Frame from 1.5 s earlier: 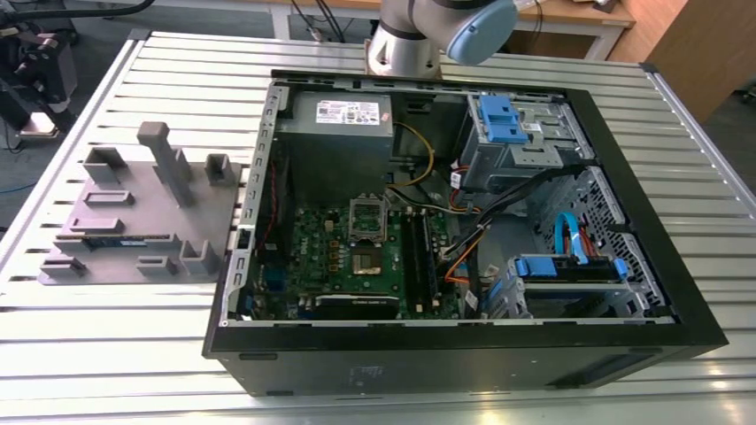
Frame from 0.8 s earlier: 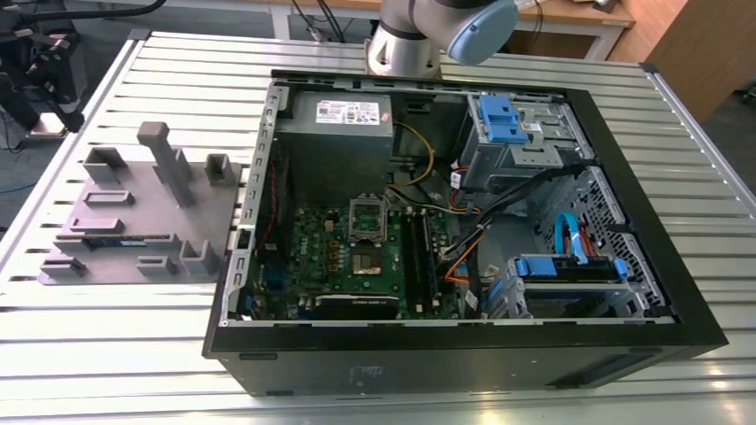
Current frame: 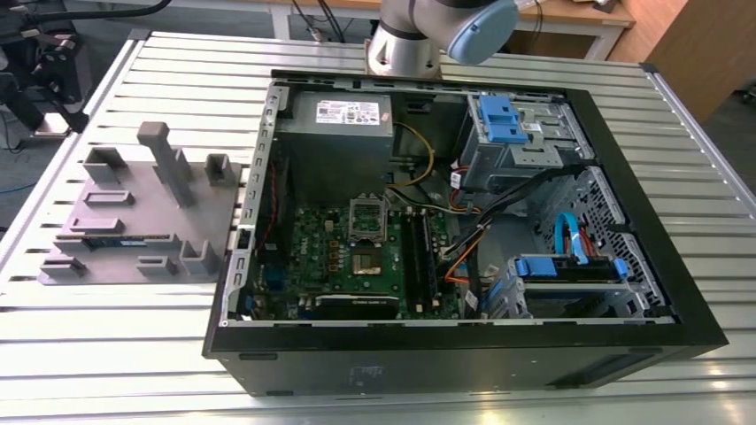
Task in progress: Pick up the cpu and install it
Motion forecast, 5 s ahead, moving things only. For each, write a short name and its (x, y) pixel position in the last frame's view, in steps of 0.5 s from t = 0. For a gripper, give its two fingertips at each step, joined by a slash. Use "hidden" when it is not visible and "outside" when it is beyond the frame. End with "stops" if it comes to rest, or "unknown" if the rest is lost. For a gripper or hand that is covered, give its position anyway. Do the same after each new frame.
square silver CPU chip: (52, 124) (53, 124) (54, 123) (54, 123) (55, 123) (55, 122) (55, 120) (55, 119) (58, 119) (60, 119) (67, 119)
gripper: (87, 140)/(51, 140) (86, 139)/(51, 139) (86, 138)/(50, 139) (86, 138)/(50, 139) (90, 138)/(54, 139) (91, 138)/(55, 138) (88, 134)/(52, 135) (88, 134)/(52, 134) (90, 134)/(54, 134) (95, 134)/(59, 134) (101, 134)/(65, 135)

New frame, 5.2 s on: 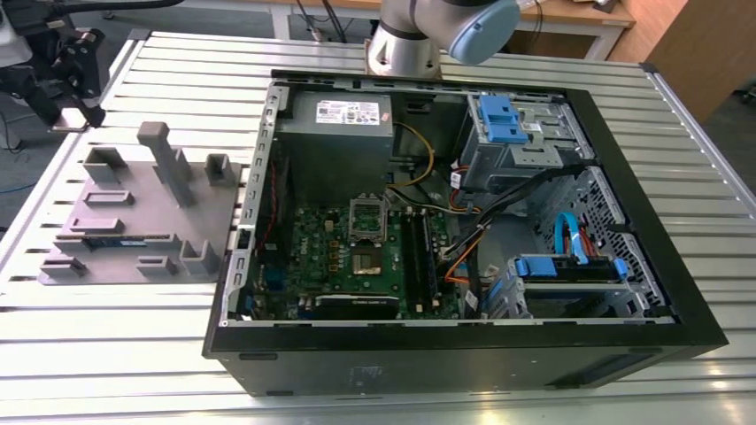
square silver CPU chip: (70, 119) (75, 119) (79, 119) (84, 119) (83, 118) (83, 118) (88, 118) (98, 118) (114, 119) (129, 119) (145, 120)
gripper: (103, 134)/(67, 135) (108, 134)/(72, 135) (115, 134)/(79, 135) (116, 133)/(80, 134) (115, 131)/(79, 132) (115, 131)/(79, 132) (121, 131)/(85, 132) (134, 131)/(98, 132) (150, 132)/(114, 132) (166, 132)/(130, 132) (180, 132)/(145, 132)

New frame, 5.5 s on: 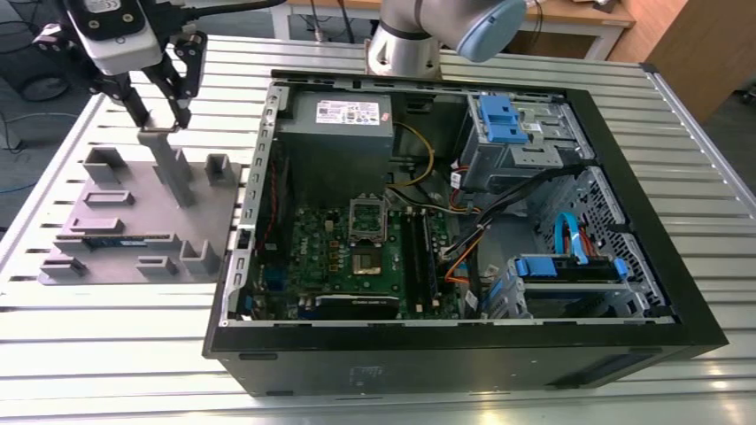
square silver CPU chip: (161, 120) (161, 120) (161, 118) (162, 118) (167, 118) (179, 119) (194, 120) (208, 121) (228, 122) (246, 122) (264, 122)
gripper: (188, 132)/(152, 132) (188, 132)/(152, 132) (187, 130)/(152, 131) (188, 130)/(152, 130) (196, 130)/(160, 131) (208, 131)/(172, 131) (222, 131)/(187, 131) (238, 131)/(202, 131) (254, 131)/(219, 132) (270, 132)/(236, 132) (289, 132)/(254, 132)

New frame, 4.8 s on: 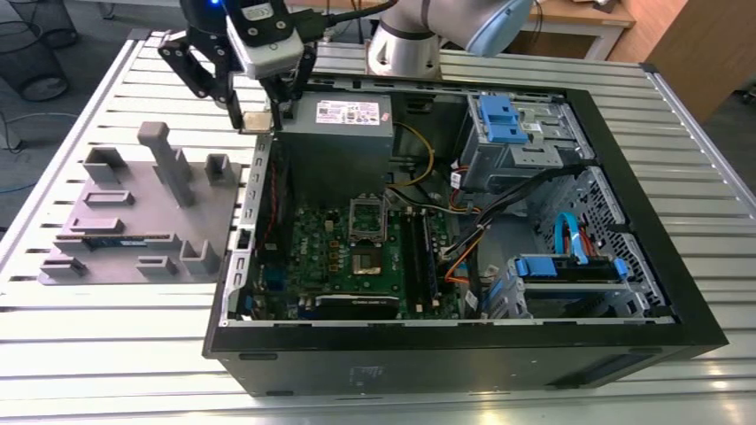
square silver CPU chip: (256, 122) (274, 123) (293, 124) (311, 125) (325, 125) (337, 125) (347, 126) (354, 126) (354, 127) (354, 130) (354, 136)
gripper: (281, 132)/(247, 132) (300, 132)/(265, 132) (317, 132)/(283, 133) (334, 133)/(300, 133) (348, 133)/(315, 133) (359, 133)/(326, 133) (370, 133)/(337, 133) (374, 133)/(340, 133) (374, 134)/(341, 134) (374, 138)/(340, 138) (374, 143)/(340, 144)

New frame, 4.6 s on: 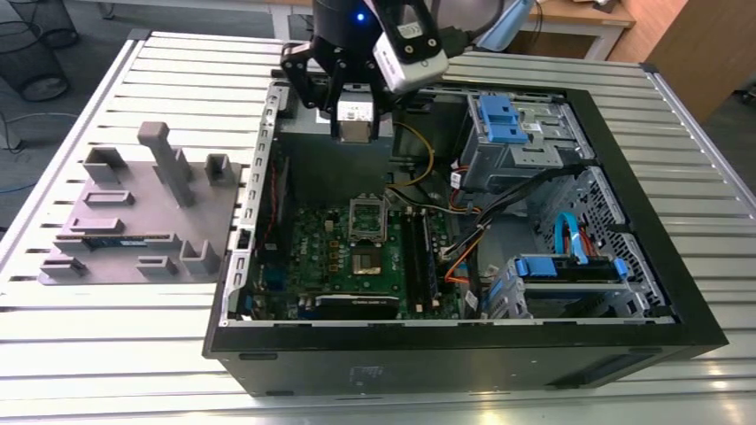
square silver CPU chip: (354, 131) (354, 137) (354, 143) (353, 150) (353, 157) (354, 164) (356, 171) (359, 178) (364, 184) (365, 190) (366, 196)
gripper: (374, 139)/(340, 139) (374, 144)/(340, 145) (374, 151)/(340, 151) (374, 157)/(341, 158) (374, 164)/(341, 164) (375, 171)/(342, 172) (377, 178)/(344, 179) (381, 184)/(349, 184) (385, 191)/(353, 192) (387, 200)/(355, 201) (389, 209)/(357, 209)

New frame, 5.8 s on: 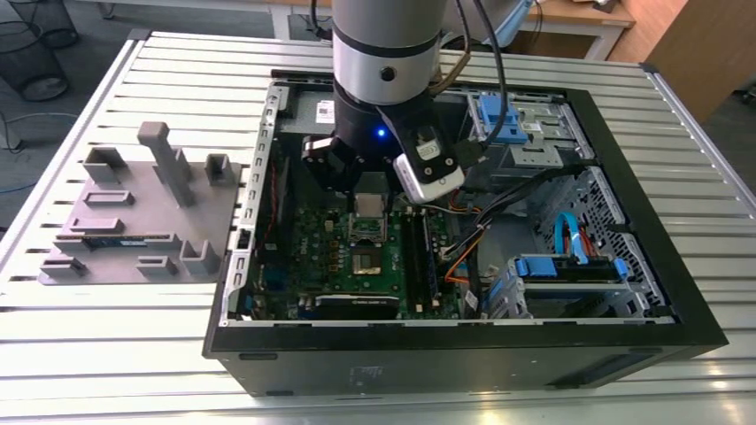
square silver CPU chip: (369, 205) (368, 208) (368, 210) (367, 212) (367, 214) (367, 215) (367, 215) (367, 219) (367, 225) (366, 230) (366, 235)
gripper: (390, 211)/(358, 211) (389, 211)/(358, 212) (389, 213)/(358, 214) (389, 219)/(357, 219) (388, 221)/(357, 221) (388, 221)/(357, 221) (388, 221)/(357, 221) (388, 223)/(357, 223) (387, 228)/(357, 228) (387, 235)/(357, 236) (387, 241)/(357, 242)

